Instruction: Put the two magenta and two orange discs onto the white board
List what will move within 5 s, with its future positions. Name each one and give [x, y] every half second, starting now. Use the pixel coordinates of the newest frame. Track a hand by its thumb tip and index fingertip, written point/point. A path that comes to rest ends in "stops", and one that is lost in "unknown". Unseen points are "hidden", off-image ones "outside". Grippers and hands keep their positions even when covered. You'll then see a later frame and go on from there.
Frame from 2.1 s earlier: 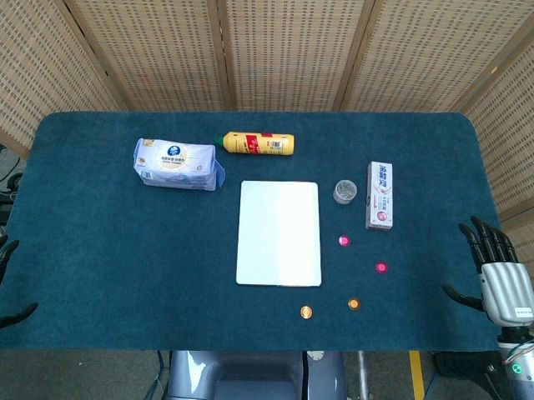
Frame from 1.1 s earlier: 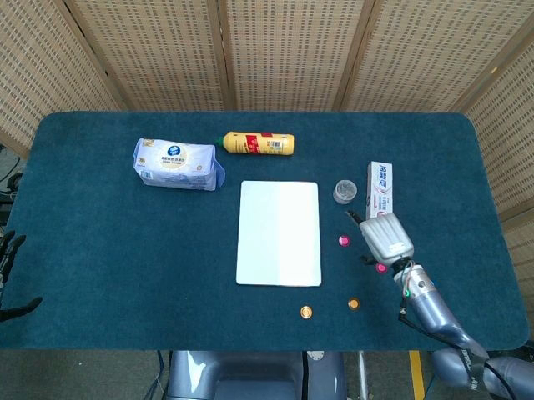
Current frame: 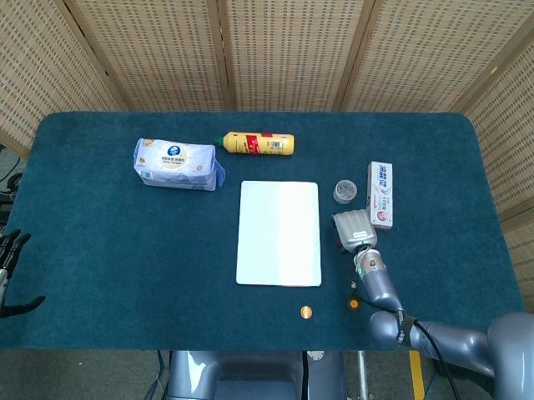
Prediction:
magenta disc: hidden [344, 241] [344, 241] [345, 242] [313, 235] [295, 240] stops
left robot hand: [45, 297]/[30, 235] [45, 297]/[31, 234] [46, 297]/[32, 234] [47, 297]/[32, 234] [45, 297]/[31, 234] [45, 297]/[31, 234] [48, 299]/[36, 237] [50, 301]/[40, 238] stops
right robot hand: [341, 248]/[335, 228] [345, 246]/[342, 235] [345, 246]/[343, 236] [346, 247]/[344, 237] [314, 242]/[313, 229] [308, 248]/[302, 214] [345, 264]/[341, 235] [368, 275]/[364, 252] [376, 274]/[374, 257] [379, 274]/[378, 261] [380, 275]/[380, 264]

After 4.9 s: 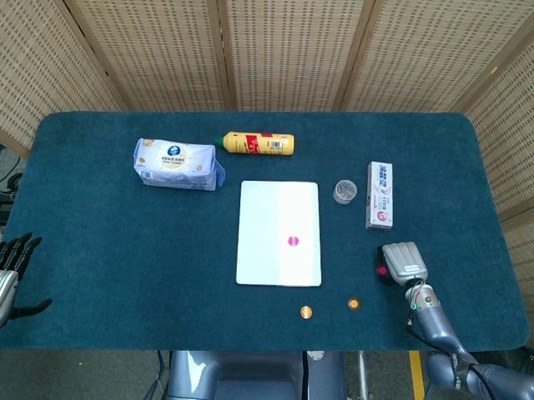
magenta disc: [381, 270] [360, 264] [312, 254] [296, 254] stops
right robot hand: [381, 276]/[380, 264] [360, 271]/[359, 258] [312, 262]/[310, 248] [297, 263]/[292, 240] [312, 273]/[305, 246] [344, 297]/[337, 273] [355, 309]/[350, 289] [355, 310]/[351, 293] [355, 310]/[352, 297] [355, 311]/[353, 299] [351, 308]/[349, 296]

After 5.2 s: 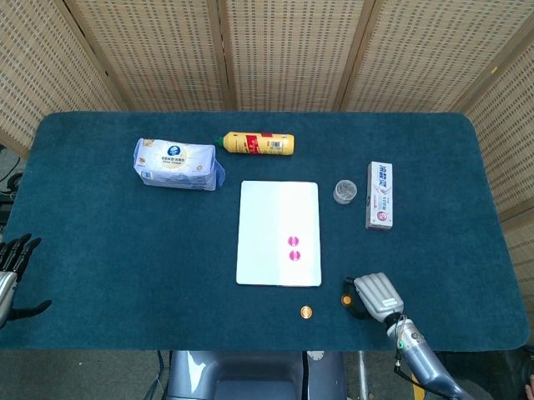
orange disc: [346, 300] [303, 269] [264, 245] [256, 238] stops
right robot hand: [348, 306]/[346, 293] [306, 276]/[302, 263] [267, 253]/[264, 239] [260, 245]/[255, 225] [284, 268]/[274, 242] [302, 298]/[291, 276] [307, 317]/[297, 299] [308, 318]/[299, 303] stops

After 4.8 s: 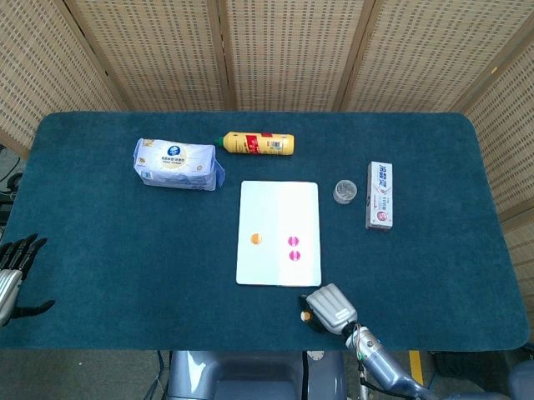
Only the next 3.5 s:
orange disc: [305, 316] [299, 306] [275, 278] [255, 258] stops
right robot hand: [308, 322]/[304, 310] [301, 312]/[297, 299] [278, 284]/[274, 271] [258, 264]/[255, 251] [255, 261]/[253, 247] [255, 262]/[251, 247] [266, 255]/[261, 237] [282, 243]/[278, 226]

